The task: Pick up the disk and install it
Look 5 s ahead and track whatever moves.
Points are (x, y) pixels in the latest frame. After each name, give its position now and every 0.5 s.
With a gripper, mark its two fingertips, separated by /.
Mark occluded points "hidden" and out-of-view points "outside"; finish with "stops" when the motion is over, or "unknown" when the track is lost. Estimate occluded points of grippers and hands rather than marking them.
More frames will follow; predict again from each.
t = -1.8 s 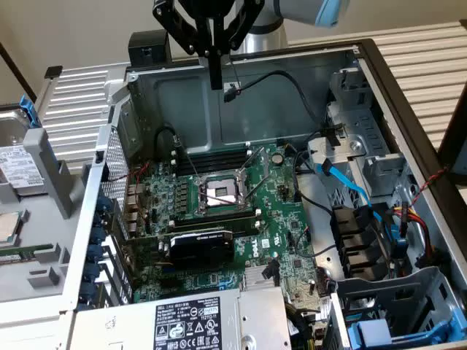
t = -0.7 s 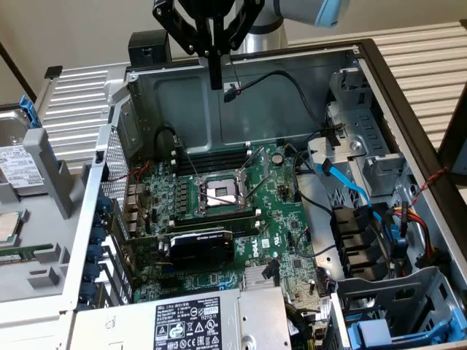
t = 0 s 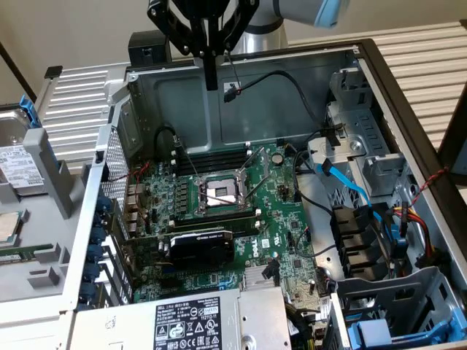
black robot gripper: (209, 90)/(215, 89) (201, 91)/(207, 90) (189, 93)/(195, 92) (173, 96)/(179, 95) (158, 98)/(163, 98) (144, 96)/(150, 95) (131, 94)/(137, 93) (118, 91)/(124, 91) (105, 89)/(111, 88) (89, 91)/(94, 90) (72, 93)/(78, 92)

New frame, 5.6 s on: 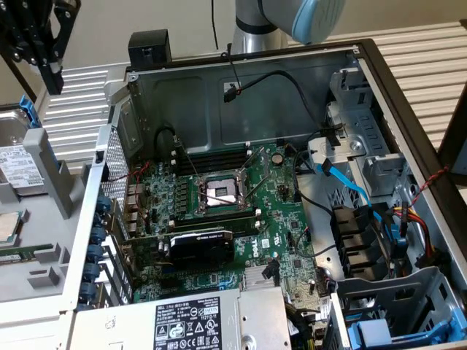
black robot gripper: (53, 95)/(58, 94) (42, 93)/(49, 92) (32, 90)/(39, 89) (22, 88)/(29, 87) (19, 84)/(25, 83) (16, 80)/(22, 78) (8, 75)/(14, 74) (1, 72)/(7, 71) outside outside outside

